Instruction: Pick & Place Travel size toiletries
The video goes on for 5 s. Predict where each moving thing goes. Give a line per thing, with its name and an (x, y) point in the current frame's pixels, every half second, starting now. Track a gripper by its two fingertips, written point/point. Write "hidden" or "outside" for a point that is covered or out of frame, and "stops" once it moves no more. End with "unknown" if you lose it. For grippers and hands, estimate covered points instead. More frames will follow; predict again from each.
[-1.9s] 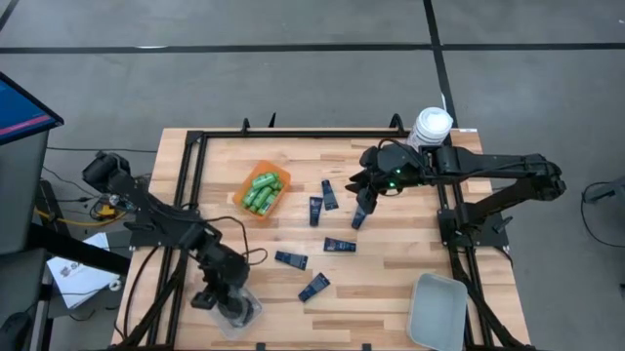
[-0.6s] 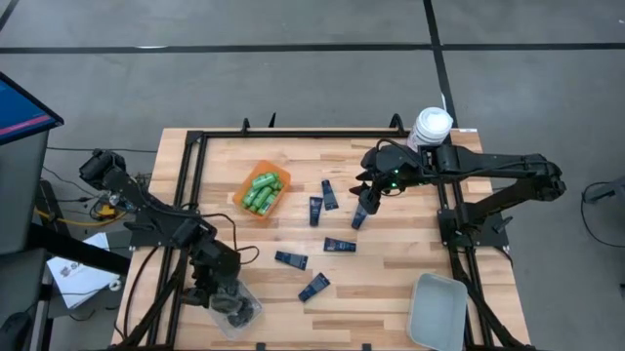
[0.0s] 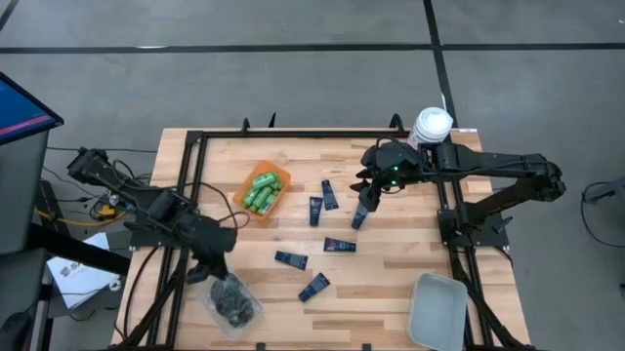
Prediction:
robot's left gripper: (226, 277)/(224, 281) (229, 290)/(229, 290) (234, 292)/(234, 292) (236, 289)/(235, 289) (231, 292)/(231, 292) (241, 265)/(241, 269) (241, 207)/(239, 214) (242, 205)/(239, 217) (238, 198)/(235, 212) (233, 186)/(230, 200) (227, 178)/(224, 191)
robot's right gripper: (351, 187)/(356, 177) (351, 186)/(356, 177) (351, 186)/(356, 177) (351, 186)/(356, 177) (354, 188)/(359, 179) (356, 195)/(362, 183) (357, 210)/(370, 201) (354, 215)/(369, 212) (351, 226)/(366, 224) (357, 228)/(364, 227) (359, 224)/(365, 222)

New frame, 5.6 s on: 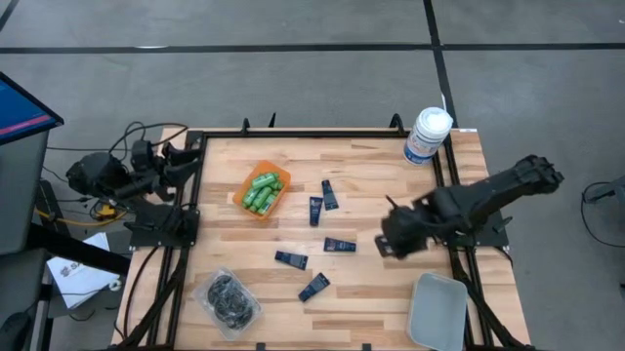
robot's left gripper: (204, 151)/(203, 161) (200, 142)/(202, 151) (196, 138)/(200, 145) (195, 137)/(200, 145) (195, 137)/(200, 145) (192, 139)/(194, 147) (208, 156)/(213, 166) (234, 188)/(238, 198) (245, 205)/(245, 215) (242, 226)/(240, 230) (243, 222)/(243, 222)
robot's right gripper: (394, 255)/(401, 254) (453, 305)/(463, 304) (450, 317)/(460, 315) (434, 316)/(444, 313) (423, 306)/(438, 302) (372, 255)/(380, 246) (351, 251)/(354, 235) (350, 256)/(353, 240) (349, 254)/(350, 239) (349, 248)/(350, 241) (350, 248)/(351, 241)

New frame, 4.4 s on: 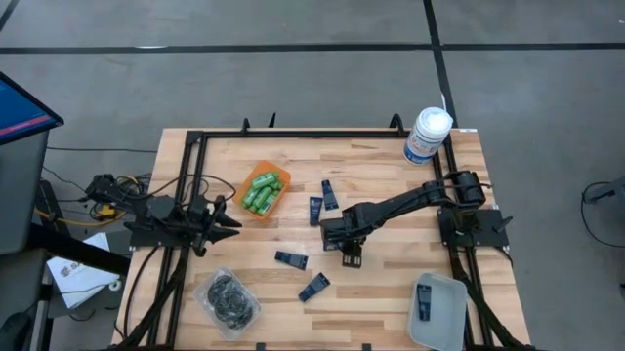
dark blue toiletry tube: (340, 245) (340, 245) (344, 239) (369, 239) (410, 261) hidden hidden hidden (439, 303) stops
robot's left gripper: (242, 226)/(240, 232) (242, 223)/(242, 223) (246, 214)/(246, 214) (247, 204)/(247, 204) stops
robot's right gripper: (349, 249)/(350, 240) (350, 249)/(351, 242) (352, 245)/(353, 237) (379, 247)/(382, 239) (431, 285)/(438, 279) (454, 311)/(462, 307) (447, 319)/(456, 315) (438, 316)/(449, 311) (406, 293)/(420, 286) (358, 213)/(371, 206) (322, 183)/(335, 178)

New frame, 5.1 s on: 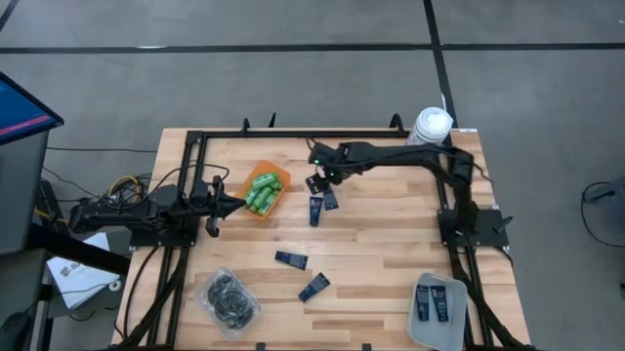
dark blue toiletry tube: (329, 195) (330, 195) (330, 196) (335, 198) (336, 198) (336, 198) (336, 198) (336, 198) (337, 199) stops
robot's right gripper: (319, 184)/(332, 178) (320, 190)/(332, 183) (325, 190)/(329, 187) (327, 191)/(328, 191) (329, 197)/(329, 197) (327, 204)/(331, 199) (325, 207)/(333, 196) (325, 195)/(332, 184) (324, 196)/(331, 186) (329, 199)/(334, 189) (332, 197)/(335, 192)

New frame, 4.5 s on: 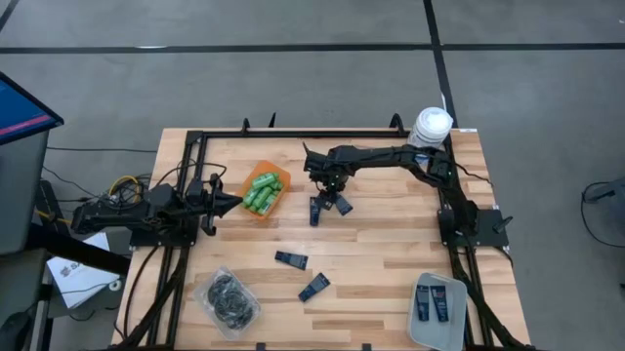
dark blue toiletry tube: (339, 201) (342, 199) (345, 198) (376, 246) (432, 311) hidden hidden hidden (435, 318) stops
robot's right gripper: (329, 199)/(334, 189) (332, 197)/(335, 192) (330, 193)/(334, 188) (357, 230)/(362, 224) (410, 290)/(419, 286) (434, 297)/(443, 295) (428, 298)/(436, 296) (426, 298)/(437, 295) (413, 283)/(430, 278) (359, 239)/(374, 231) (327, 216)/(341, 212)

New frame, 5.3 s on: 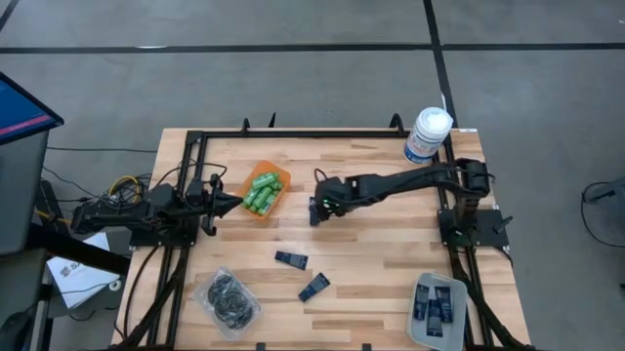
robot's right gripper: (320, 213)/(334, 209) (303, 217)/(316, 211) (315, 225)/(325, 218) (321, 229)/(326, 225) (325, 233)/(329, 229) (331, 238)/(335, 233) (342, 248)/(346, 242) (364, 259)/(370, 253) (407, 267)/(414, 263) (436, 293)/(445, 291) (459, 307)/(468, 305)

